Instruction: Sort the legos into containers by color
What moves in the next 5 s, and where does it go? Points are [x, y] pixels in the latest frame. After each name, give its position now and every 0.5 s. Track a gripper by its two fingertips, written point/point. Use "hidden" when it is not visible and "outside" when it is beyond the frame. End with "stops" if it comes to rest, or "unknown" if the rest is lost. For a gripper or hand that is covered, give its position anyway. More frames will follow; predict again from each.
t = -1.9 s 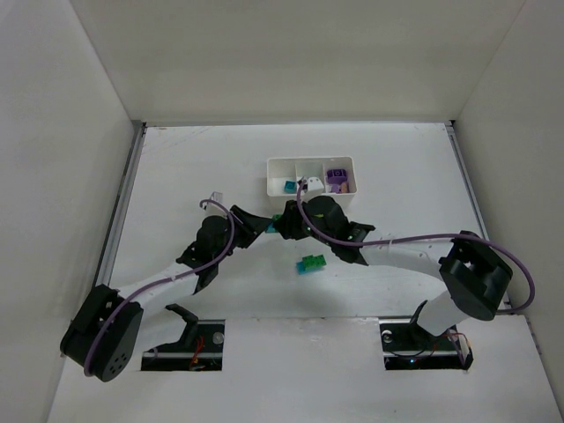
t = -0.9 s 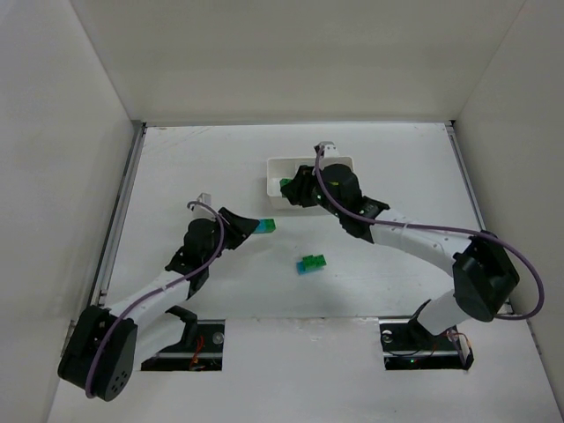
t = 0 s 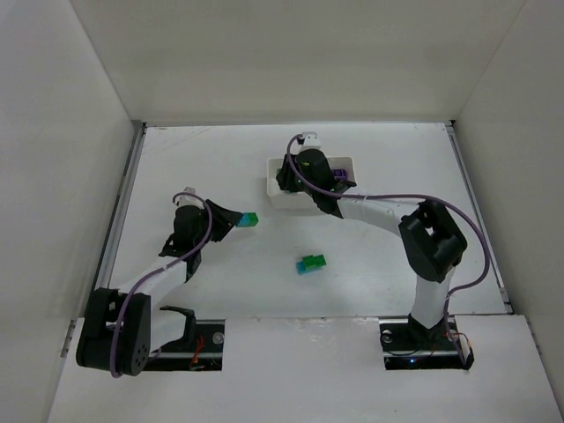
small green lego brick: [281, 174] [284, 187] [285, 191] [285, 191] [285, 191] [285, 191] [285, 191] [285, 191] hidden hidden [285, 191]
small green lego brick: [253, 219] [260, 219] [272, 236] [281, 255] [286, 267] [287, 270] [292, 261] [281, 221] [278, 177] hidden [282, 190]
small teal lego brick: [243, 219] [250, 220] [262, 235] [270, 252] [274, 264] [275, 266] [277, 264] [275, 264] [274, 256] [276, 256] [281, 257]
long green lego brick: [248, 221] [255, 222] [267, 237] [275, 255] [280, 267] [281, 270] [281, 270] [280, 270] [278, 260] [280, 260] [286, 261]
robot's left gripper: [235, 220]/[240, 214] [241, 217]/[247, 211] [255, 225]/[260, 220] [264, 255]/[269, 249] [268, 261]/[273, 256] [270, 263]/[275, 257] [272, 261]/[277, 256] [270, 263]/[275, 258] [267, 253]/[272, 248] [268, 253]/[274, 249] [273, 257]/[278, 252]
robot's right gripper: [279, 176]/[288, 176] [284, 171]/[300, 170] [278, 244]/[292, 233] [282, 261]/[295, 245] [280, 276]/[290, 260] [282, 274]/[289, 264] [287, 267]/[293, 260] [280, 228]/[288, 224] [276, 178]/[286, 176] [278, 178]/[290, 176] [294, 195]/[305, 193]

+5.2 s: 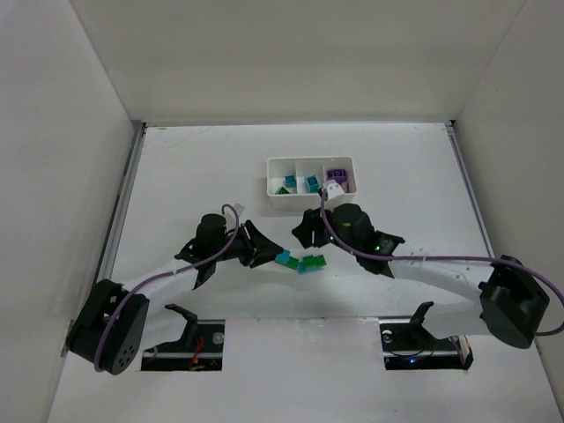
small teal lego brick: [283, 257] hidden hidden [287, 259] [284, 253] [272, 228] [267, 213] [269, 215] [270, 218] [271, 221] [284, 210]
long green lego brick: [288, 262] hidden hidden [292, 264] [288, 260] [275, 236] [270, 220] [271, 222] [272, 224] hidden hidden
robot's left gripper: [278, 255]/[282, 249] [285, 258]/[289, 252] [285, 258]/[289, 253] [285, 258]/[289, 252] [277, 247]/[283, 236] [259, 236]/[263, 232] [263, 243]/[272, 238] [268, 238]/[274, 234] [271, 236]/[277, 232] [276, 234]/[280, 232] [279, 231]/[282, 230]
robot's right gripper: [292, 231]/[305, 225] [280, 262]/[292, 249] [281, 264]/[291, 252] [284, 263]/[291, 255] [283, 261]/[290, 255] [269, 225]/[277, 222] [266, 213]/[275, 211] [267, 216]/[277, 215] [268, 221]/[278, 220] [268, 221]/[278, 220] [276, 217]/[284, 217]

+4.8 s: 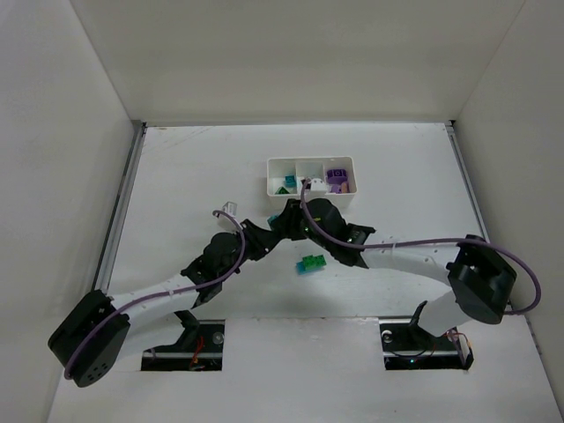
small teal lego brick: [273, 221] [302, 189] [309, 167] [308, 178] stops
long green lego brick: hidden [258, 219] [262, 216] [272, 197] [279, 178] hidden [280, 185] stops
long teal lego brick: [307, 267] [307, 267] [307, 267] [307, 267] [307, 267] [307, 267] [307, 267] [307, 267] [303, 259] [293, 240] [286, 231]
long green lego brick: [312, 262] [312, 262] [312, 262] [312, 262] [312, 262] [312, 262] hidden hidden hidden [293, 226] [292, 226]
robot's left gripper: [279, 234]/[282, 233] [263, 228]/[266, 226] [265, 223]/[268, 222] [273, 206]/[276, 205] [284, 180]/[288, 178] [280, 180]/[288, 178] [271, 186]/[283, 185] [254, 226]/[265, 223] [248, 232]/[264, 228] [252, 232]/[270, 230] [265, 232]/[280, 229]
robot's right gripper: [272, 222]/[281, 221] [299, 189]/[307, 190] [305, 168]/[314, 170] [305, 164]/[320, 166] [327, 199]/[339, 201] [312, 242]/[329, 239] [301, 258]/[319, 252] [302, 261]/[313, 257] [301, 260]/[310, 256] [293, 223]/[301, 222] [287, 223]/[294, 224]

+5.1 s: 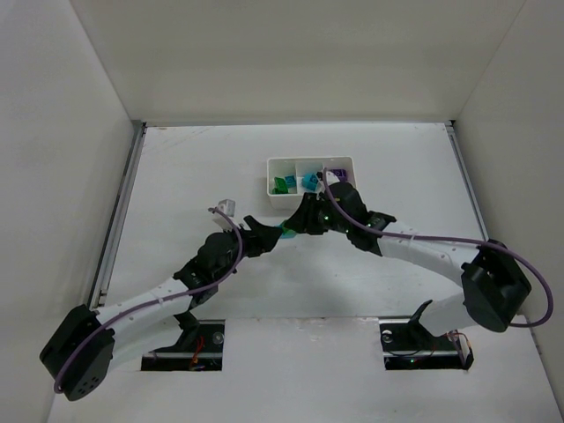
long teal lego brick: [285, 232] [286, 234] [293, 232] [289, 233] [296, 194] [304, 174] [308, 171] [307, 177] stops
long green lego brick: [291, 226] [293, 230] [299, 228] [307, 218] [328, 225] [330, 230] [330, 233] [321, 223] [305, 203] [300, 201] [298, 200]
small green lego brick: hidden hidden hidden [312, 216] [333, 223] [334, 229] [334, 231] [324, 220] [307, 199] [304, 195] [302, 195]
robot's left gripper: [266, 231]/[281, 228] [277, 235]/[283, 234] [283, 232]/[288, 231] [281, 232]/[286, 231] [285, 200]/[291, 199] [299, 169]/[305, 168] [301, 167]/[316, 165] [287, 194]/[300, 194] [281, 220]/[296, 220] [290, 218]/[304, 219] [296, 211]/[309, 212]
robot's right gripper: [285, 224]/[293, 224] [288, 228]/[295, 229] [297, 224]/[303, 225] [306, 214]/[312, 215] [325, 219]/[332, 220] [330, 227]/[337, 228] [328, 230]/[334, 231] [321, 222]/[328, 224] [306, 196]/[310, 201] [302, 190]/[305, 197] [302, 191]/[304, 197]

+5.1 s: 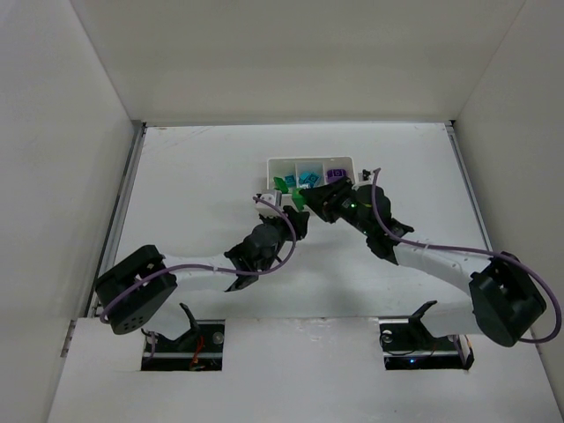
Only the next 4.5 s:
long green lego brick: [298, 200] [297, 200] [282, 194] [263, 187] hidden hidden [293, 185] stops
small green lego brick: [301, 195] [301, 196] [305, 200] [314, 208] [328, 221] [339, 212] [318, 182] [290, 173] [288, 183] [287, 186]
robot's left gripper: [296, 210]/[308, 211] [298, 207]/[303, 207] [285, 202]/[290, 202] [273, 189]/[278, 189] [287, 183]/[292, 182] [279, 182]/[293, 180] [240, 203]/[256, 198] [204, 229]/[230, 214] [208, 234]/[234, 220] [207, 233]/[235, 219]
robot's right gripper: [301, 191]/[303, 198] [299, 195]/[301, 201] [305, 192]/[306, 198] [313, 205]/[315, 210] [328, 217]/[332, 221] [344, 210]/[349, 214] [310, 180]/[316, 183] [286, 168]/[295, 171] [302, 172]/[313, 176] [362, 207]/[374, 213]

